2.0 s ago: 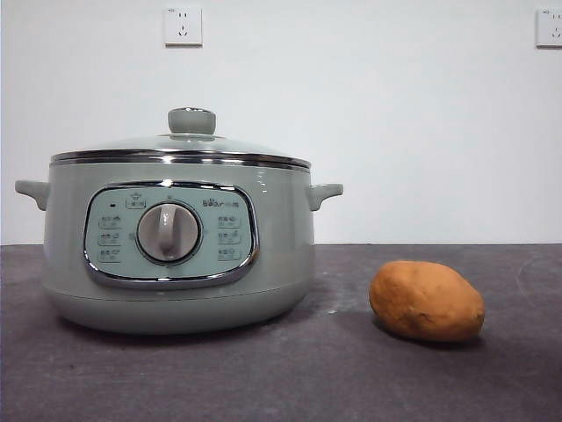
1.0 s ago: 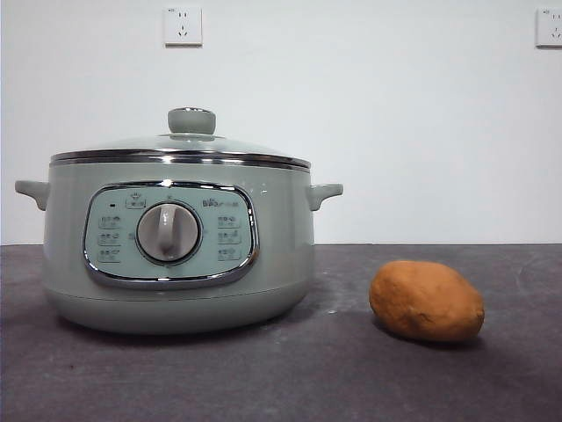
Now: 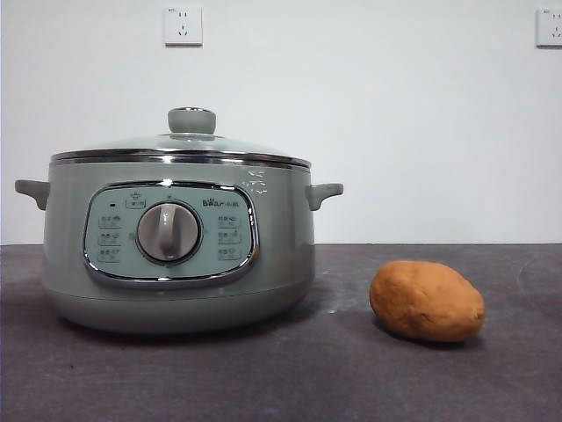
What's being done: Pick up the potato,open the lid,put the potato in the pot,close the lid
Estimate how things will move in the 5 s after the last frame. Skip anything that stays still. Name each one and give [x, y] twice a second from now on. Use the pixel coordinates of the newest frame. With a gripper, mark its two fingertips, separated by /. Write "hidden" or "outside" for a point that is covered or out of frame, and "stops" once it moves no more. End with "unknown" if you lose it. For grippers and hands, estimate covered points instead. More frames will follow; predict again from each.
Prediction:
orange-brown potato: [427, 301] [427, 301] [427, 301] [428, 295] [448, 239] [504, 119] [512, 112] [502, 104] [377, 60] [250, 95] hidden
glass pot lid with knob: [181, 143] [181, 143] [181, 143] [181, 143] [181, 143] [181, 143] [181, 143] [174, 88] hidden hidden hidden
left black gripper: outside outside outside outside outside [151, 73]/[197, 52] [172, 119]/[216, 116] [167, 63]/[211, 62] outside outside outside
right black gripper: outside [405, 81]/[493, 131] [370, 185]/[458, 204] [361, 305]/[442, 287] [399, 265]/[465, 241] [451, 148]/[532, 129] [458, 141]/[542, 120] [445, 131]/[531, 112] [326, 71]/[404, 74] [201, 129]/[264, 130] [166, 238]/[232, 236]

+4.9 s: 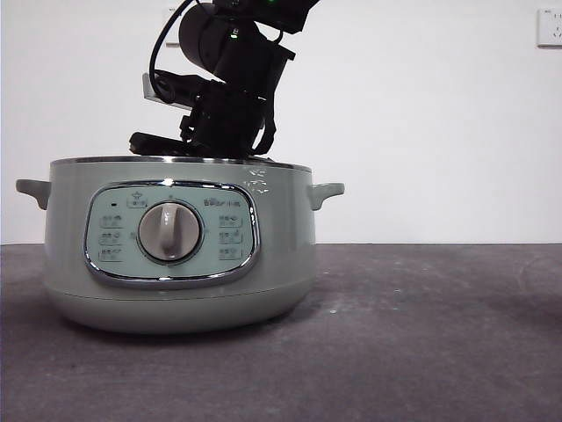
glass pot lid with knob: hidden hidden hidden hidden [137, 77] [171, 135] [177, 137] [178, 141] stops
left black gripper: outside outside outside outside [120, 49]/[176, 48] [166, 120]/[209, 116] [172, 123]/[215, 119] [173, 128]/[217, 126] [171, 118]/[227, 112] outside outside
right black gripper: [169, 236]/[230, 234] [155, 246]/[239, 246] outside outside outside outside outside outside outside outside outside

